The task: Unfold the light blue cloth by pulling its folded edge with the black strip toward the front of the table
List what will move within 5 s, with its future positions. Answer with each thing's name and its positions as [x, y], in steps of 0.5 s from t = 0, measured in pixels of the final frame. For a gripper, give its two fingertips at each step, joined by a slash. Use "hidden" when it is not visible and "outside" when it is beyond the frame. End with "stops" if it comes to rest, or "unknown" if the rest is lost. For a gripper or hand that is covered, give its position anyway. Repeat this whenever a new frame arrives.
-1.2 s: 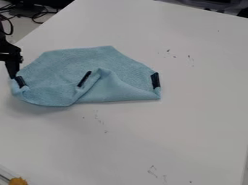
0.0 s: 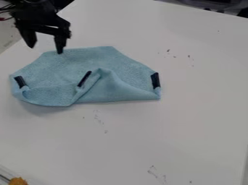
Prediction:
light blue cloth with black strips: [85, 77] [85, 77] [85, 77] [85, 77] [85, 77] [85, 77] [85, 77] [87, 82] [88, 94] [88, 101] [88, 103]
black robot gripper: [32, 48]/[60, 54] [58, 58]/[84, 63] [70, 64]/[95, 69] [73, 71]/[97, 75] [79, 78]/[96, 81] [84, 78]/[92, 79] [85, 74]/[89, 75] [91, 86]/[96, 87] [94, 119]/[99, 120] [92, 136]/[101, 137] [84, 134]/[112, 140]

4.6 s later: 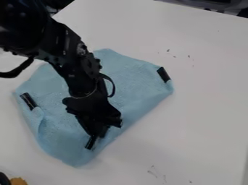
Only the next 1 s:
black robot gripper: [92, 136]/[102, 138] [85, 134]/[114, 141] [89, 136]/[121, 147]

